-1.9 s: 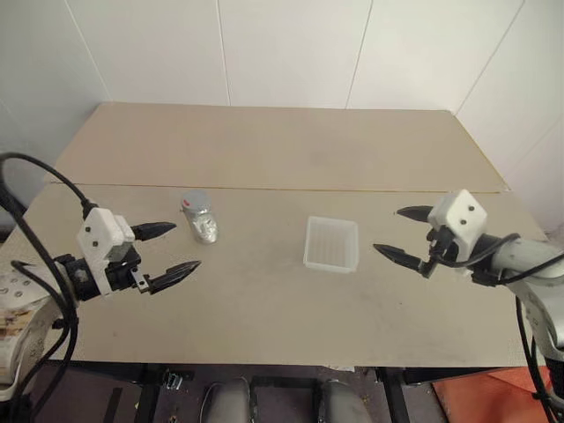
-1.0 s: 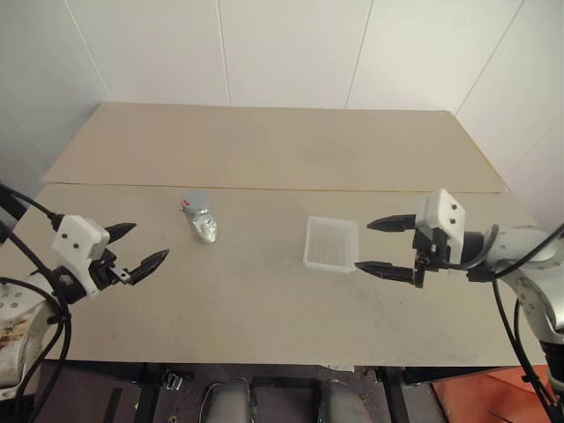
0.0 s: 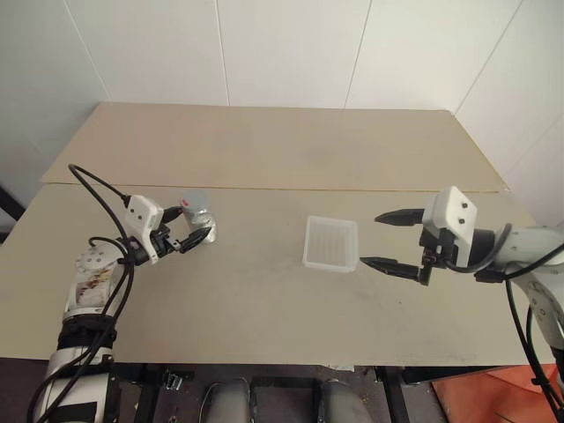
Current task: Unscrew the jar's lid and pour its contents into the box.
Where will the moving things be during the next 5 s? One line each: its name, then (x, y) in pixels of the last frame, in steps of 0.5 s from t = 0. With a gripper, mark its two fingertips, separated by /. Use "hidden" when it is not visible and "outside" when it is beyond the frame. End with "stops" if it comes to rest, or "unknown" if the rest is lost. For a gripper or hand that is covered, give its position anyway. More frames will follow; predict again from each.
silver jar with red stripe: (201, 219) (220, 213) (238, 206) (250, 201) (257, 206) (262, 214) (259, 230) (247, 217) (250, 213) (239, 214) (238, 213)
gray lid with red mark: (195, 200) (215, 191) (234, 182) (248, 175) (255, 181) (260, 190) (258, 206) (244, 192) (247, 188) (236, 190) (235, 190)
left gripper: (189, 206)/(211, 227) (216, 199)/(233, 220) (242, 192)/(254, 214) (261, 186)/(268, 208) (268, 192)/(275, 214) (273, 201)/(279, 224) (271, 217)/(276, 245) (260, 203)/(265, 227) (262, 199)/(268, 221) (252, 200)/(257, 223) (251, 199)/(257, 222)
right gripper: (374, 220)/(359, 258) (336, 204)/(321, 242) (299, 187)/(283, 225) (265, 171)/(248, 209) (257, 170)/(241, 199) (248, 176)/(240, 202) (243, 193)/(256, 229) (265, 172)/(259, 212) (254, 156)/(233, 193) (280, 152)/(259, 186) (287, 161)/(267, 196)

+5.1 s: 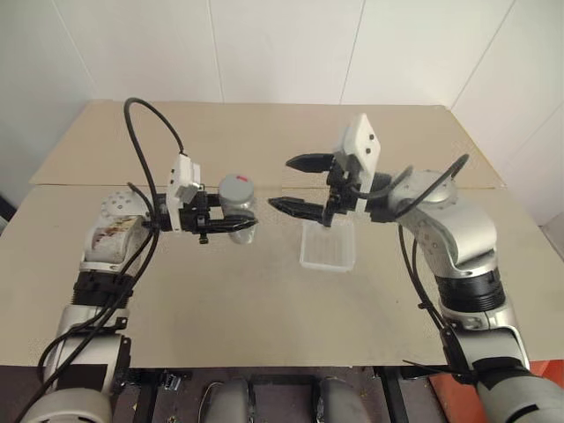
silver jar with red stripe: (240, 212) (254, 209) (245, 209) (245, 211) (248, 209) (248, 208) (253, 209) (271, 196) (307, 192) (344, 189) (286, 139)
gray lid with red mark: (236, 189) (250, 184) (241, 184) (241, 186) (243, 184) (244, 182) (314, 150) (399, 245) (402, 248) (405, 251) (400, 250)
left gripper: (252, 198)/(258, 221) (264, 195)/(271, 218) (257, 196)/(264, 219) (257, 197)/(264, 220) (260, 195)/(266, 218) (261, 194)/(267, 217) (264, 197)/(271, 219) (280, 186)/(289, 204) (319, 189)/(326, 198) (358, 193)/(364, 191) (292, 142)/(302, 129)
right gripper: (285, 164)/(267, 201) (241, 160)/(220, 198) (245, 160)/(227, 198) (261, 165)/(247, 205) (256, 165)/(242, 202) (238, 167)/(225, 193) (308, 136)/(291, 149) (391, 227)/(373, 234) (382, 215)/(363, 230) (372, 202)/(352, 226) (375, 209)/(355, 234)

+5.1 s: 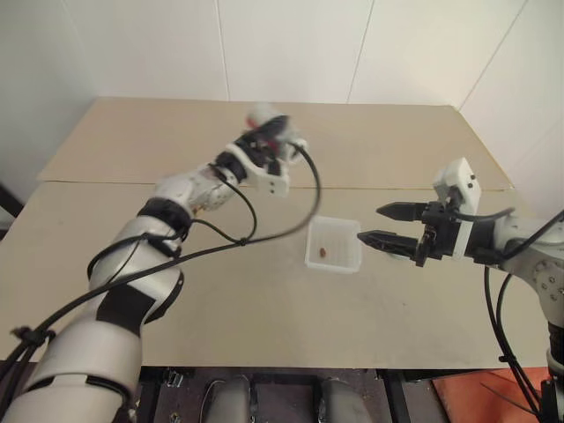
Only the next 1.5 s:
silver jar with red stripe: (275, 129) (253, 166) (243, 189) (234, 207)
left gripper: (279, 131)/(289, 116) (243, 172)/(250, 169) (217, 204)/(233, 217) (186, 223)/(209, 255)
right gripper: (375, 211)/(356, 235) (379, 209)/(359, 232) (384, 206)/(362, 228) (397, 209)/(374, 230)

